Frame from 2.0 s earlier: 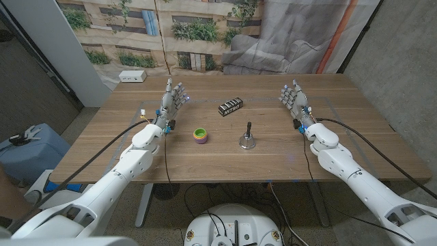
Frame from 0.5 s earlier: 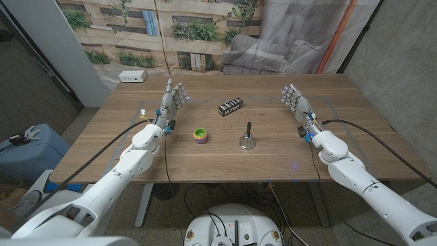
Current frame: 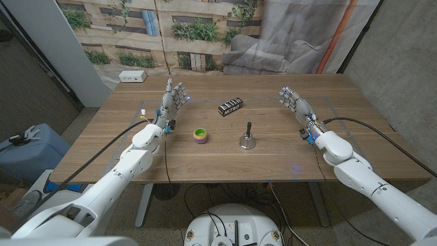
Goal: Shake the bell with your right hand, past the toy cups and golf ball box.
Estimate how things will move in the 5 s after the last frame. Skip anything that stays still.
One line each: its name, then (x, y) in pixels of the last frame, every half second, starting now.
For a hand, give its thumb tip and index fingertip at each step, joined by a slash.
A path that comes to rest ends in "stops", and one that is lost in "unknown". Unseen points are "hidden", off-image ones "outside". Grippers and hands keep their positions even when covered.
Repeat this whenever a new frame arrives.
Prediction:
right robot hand: (287, 88)/(283, 89) (281, 91)/(280, 88) (274, 99)/(274, 91) (267, 111)/(267, 98) (259, 122)/(259, 105) (252, 128)/(253, 109) (249, 133)/(249, 111) (247, 135)/(247, 115) (246, 135)/(247, 118) (246, 135)/(247, 120) (247, 134)/(248, 123)

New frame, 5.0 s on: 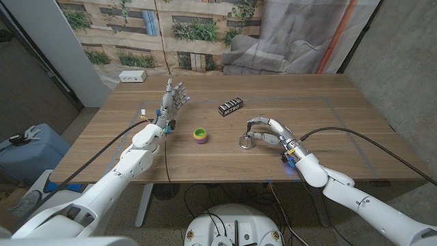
silver hand bell with black handle: (248, 138) (248, 138) (248, 138) (248, 138) (248, 138) (248, 138) (248, 138) (248, 138) (249, 135) (251, 131) (252, 125)
right robot hand: (247, 134)/(248, 123) (247, 133)/(248, 125) (246, 132)/(247, 126) (246, 132)/(247, 127) (246, 131)/(248, 127) (246, 130)/(249, 127) (247, 130)/(249, 127) (247, 129)/(249, 126) (248, 126)/(250, 123) (250, 121)/(252, 118) (251, 117)/(254, 113)

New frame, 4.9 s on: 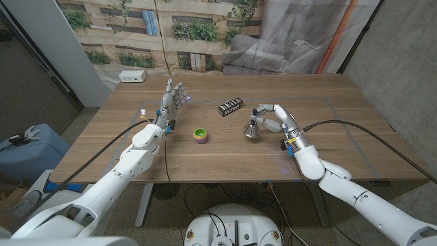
silver hand bell with black handle: (252, 126) (253, 122) (253, 121) (253, 122) (252, 122) (251, 123) (253, 121) (253, 120) (254, 118) stops
robot's right hand: (251, 116) (252, 112) (252, 111) (252, 111) (252, 112) (252, 112) (253, 109) stops

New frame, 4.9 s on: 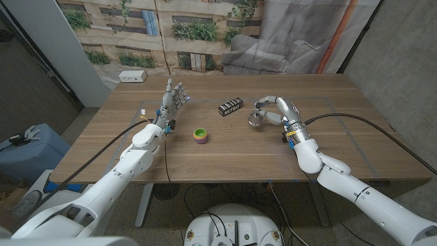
silver hand bell with black handle: (256, 116) (255, 118) (253, 119) (250, 120) (249, 121) (249, 120) (248, 118) (249, 115) stops

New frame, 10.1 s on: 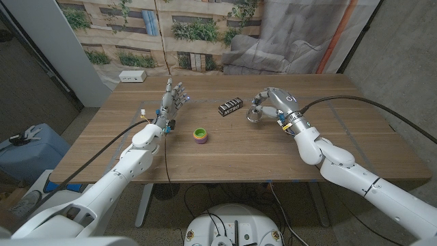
silver hand bell with black handle: (255, 113) (255, 111) (255, 113) (251, 113) (246, 115) (241, 117) (238, 120) (238, 122) stops
right robot hand: (253, 107)/(253, 103) (253, 106)/(254, 103) (253, 107)/(254, 103) (249, 107)/(251, 103) (244, 108)/(245, 104) (238, 109)/(240, 105) (234, 111)/(237, 107) (234, 113)/(236, 109) (234, 115)/(237, 111) (235, 116)/(238, 111) (238, 117)/(240, 110)

